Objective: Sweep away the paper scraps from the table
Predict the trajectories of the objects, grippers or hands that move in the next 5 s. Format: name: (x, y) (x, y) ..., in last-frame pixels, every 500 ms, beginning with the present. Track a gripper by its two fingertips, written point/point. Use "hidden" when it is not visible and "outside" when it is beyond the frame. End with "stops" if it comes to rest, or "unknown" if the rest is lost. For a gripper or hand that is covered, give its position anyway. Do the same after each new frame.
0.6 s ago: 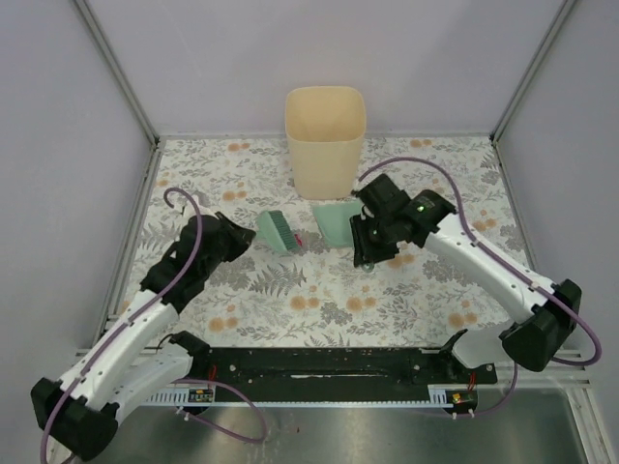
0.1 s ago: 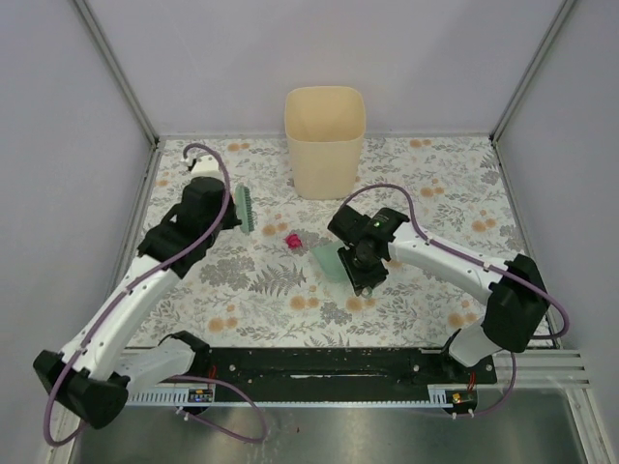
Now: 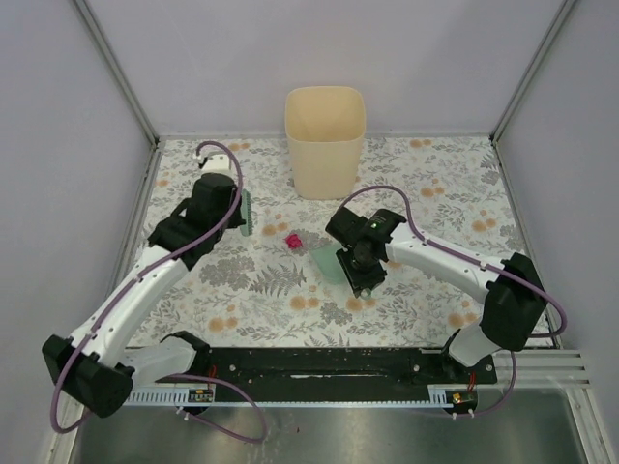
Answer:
green hand brush: (243, 211) (264, 216) (283, 225) (293, 243) (267, 251) (235, 257) (221, 259) stops
green dustpan: (337, 267) (327, 271) (319, 271) (316, 265) (312, 260) (284, 213) (253, 169) (253, 125) (274, 90) (300, 62) (306, 64)
pink paper scrap: (293, 241) (293, 241) (296, 242) (306, 246) hidden (279, 174) hidden (266, 123) hidden hidden hidden
robot's left gripper: (232, 207)/(235, 207) (260, 206)/(263, 207) (282, 211)/(284, 212) (291, 226)/(293, 227) (260, 227)/(263, 228) (218, 257)/(221, 257) (205, 259)/(207, 259) stops
robot's right gripper: (356, 295)/(366, 291) (351, 297)/(360, 293) (339, 293)/(347, 289) (335, 289)/(343, 284) (334, 287)/(342, 283) (304, 245)/(313, 241) (265, 203)/(275, 200) (261, 168)/(268, 169) (270, 100)/(272, 106) (296, 83)/(290, 89) (300, 100)/(294, 106)

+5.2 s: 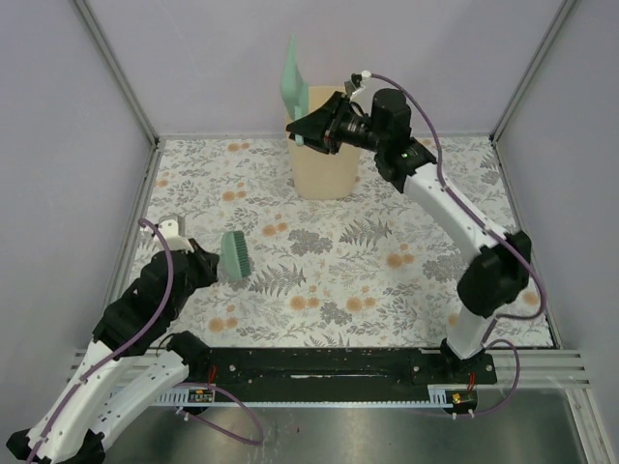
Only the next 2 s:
green hand brush: (230, 257) (273, 269) (276, 274) (273, 278) (271, 281)
green dustpan: (295, 90) (354, 236) (357, 251) stops
robot's left gripper: (214, 256)/(216, 256) (255, 264)/(257, 263) (239, 268)/(265, 256) (201, 261)/(232, 256) (196, 262)/(231, 257)
robot's right gripper: (286, 130)/(289, 136) (353, 266)/(362, 269) (345, 262)/(378, 266) (361, 249)/(389, 252) (363, 241)/(393, 247)

